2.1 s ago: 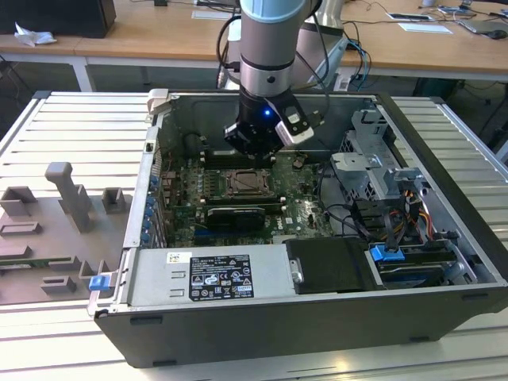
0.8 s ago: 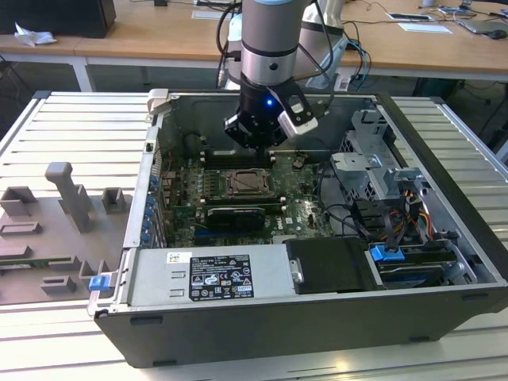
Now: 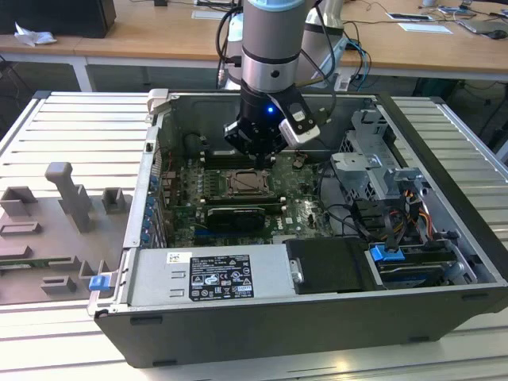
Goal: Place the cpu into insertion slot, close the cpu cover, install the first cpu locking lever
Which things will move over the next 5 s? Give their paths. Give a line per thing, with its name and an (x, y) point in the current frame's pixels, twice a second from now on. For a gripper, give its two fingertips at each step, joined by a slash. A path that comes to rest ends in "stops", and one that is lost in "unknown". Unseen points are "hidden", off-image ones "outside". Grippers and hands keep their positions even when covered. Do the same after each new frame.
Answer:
gripper: (261, 180)/(261, 180) (261, 184)/(260, 184) (261, 185)/(260, 185) (261, 186)/(261, 186) (262, 194)/(262, 194) (262, 196)/(262, 196) (258, 197)/(257, 197) (252, 198)/(251, 198) (247, 201)/(247, 201) (244, 204)/(244, 204) (241, 205)/(240, 205)

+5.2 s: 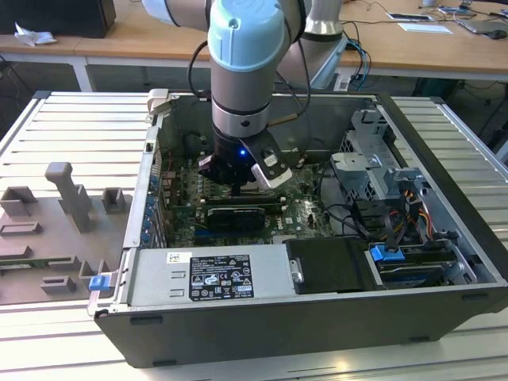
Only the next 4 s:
gripper: (239, 206)/(238, 206) (234, 207)/(234, 207) (231, 207)/(231, 207) (231, 208)/(231, 208) (231, 208)/(230, 208) (230, 209)/(229, 209) (228, 209)/(228, 209) (228, 209)/(228, 209) (228, 204)/(228, 204)

